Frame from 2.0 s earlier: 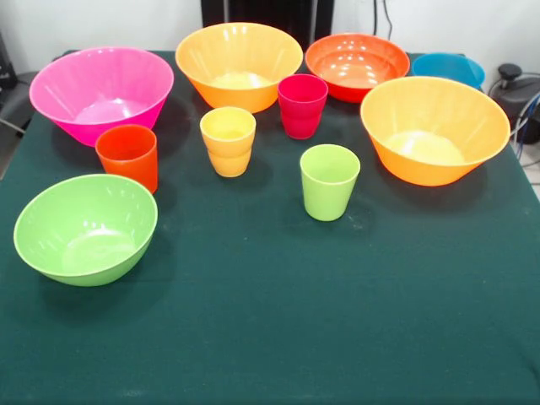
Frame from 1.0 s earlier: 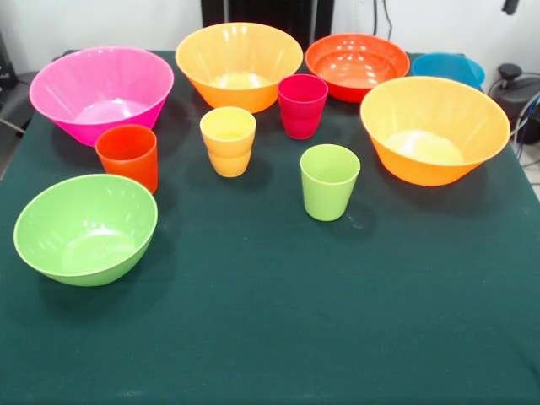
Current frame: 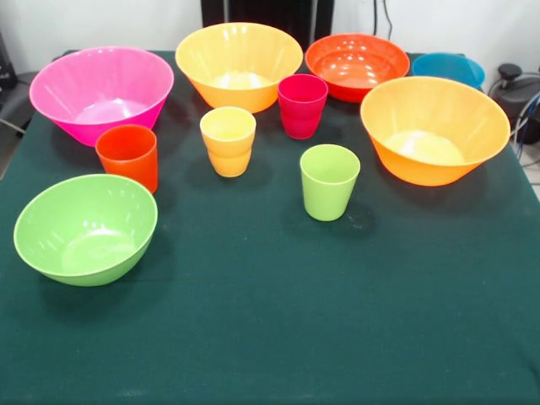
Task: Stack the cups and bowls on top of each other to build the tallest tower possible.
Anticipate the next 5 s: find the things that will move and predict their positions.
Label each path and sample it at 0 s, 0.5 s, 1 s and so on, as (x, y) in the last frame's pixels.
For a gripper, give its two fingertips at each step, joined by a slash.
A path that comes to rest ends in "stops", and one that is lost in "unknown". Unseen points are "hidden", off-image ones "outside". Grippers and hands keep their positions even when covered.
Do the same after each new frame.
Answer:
gripper: outside outside outside/(530, 122) outside/(538, 125) (517, 162)/(486, 145) (456, 178)/(421, 168) (473, 179)/(438, 173) (501, 168)/(466, 163) outside/(514, 125) outside outside/(520, 102)

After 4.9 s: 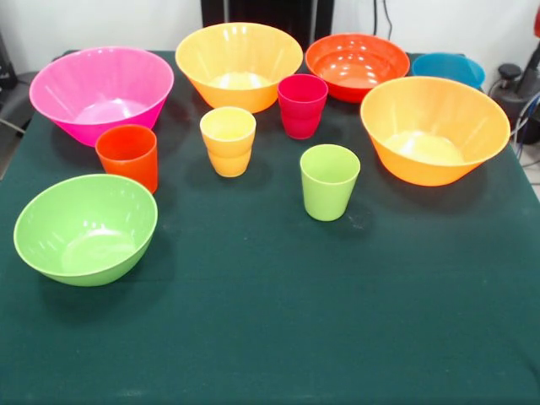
gripper: outside/(529, 100) (520, 131)/(490, 112) (489, 148)/(463, 128) (490, 164)/(472, 143) (486, 173)/(470, 152) (477, 175)/(461, 154) (465, 179)/(450, 157) (469, 180)/(454, 159) (472, 184)/(458, 162) (459, 187)/(446, 165) (457, 188)/(444, 166)

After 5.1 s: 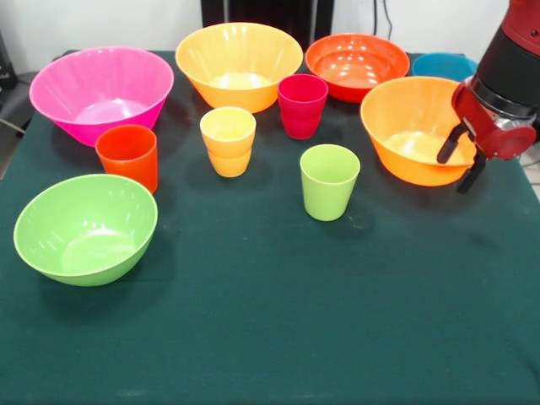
large yellow-orange bowl: (435, 131) (427, 136) (427, 141) (439, 148) (451, 154) (469, 159) (486, 169) (497, 178) (510, 179) (526, 178) (538, 177)
gripper: (457, 188)/(443, 166) (443, 176)/(443, 176) (454, 176)/(454, 176) (481, 172)/(481, 172) (502, 169)/(502, 169) (528, 174)/(528, 174) outside outside outside outside outside

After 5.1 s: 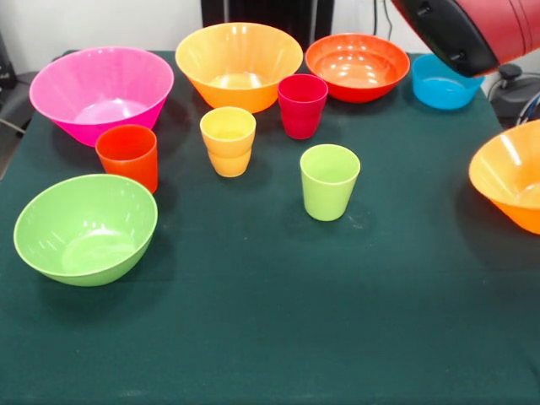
large yellow-orange bowl: (538, 177) (538, 181) (538, 144) (538, 115) (538, 110) hidden (538, 118) hidden hidden hidden hidden

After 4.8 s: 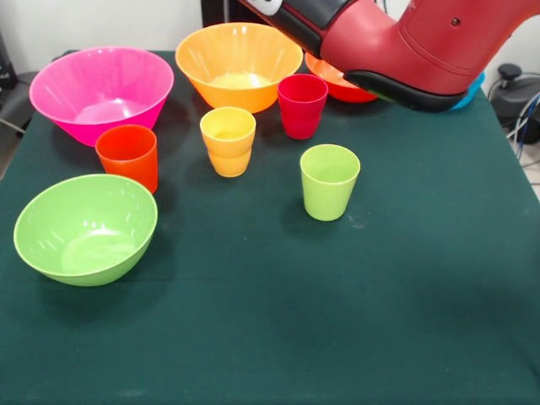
large yellow-orange bowl: hidden hidden hidden (538, 122) (538, 120) (538, 110) (538, 103) (538, 96) (538, 83) (538, 77) (538, 72)

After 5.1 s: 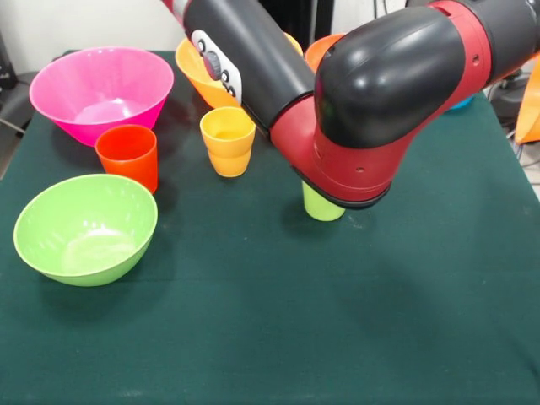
large yellow-orange bowl: (538, 71) (538, 76) (538, 83) (538, 100) (538, 116) (538, 128) (538, 131) (538, 128) (538, 128) (538, 135) (538, 151)

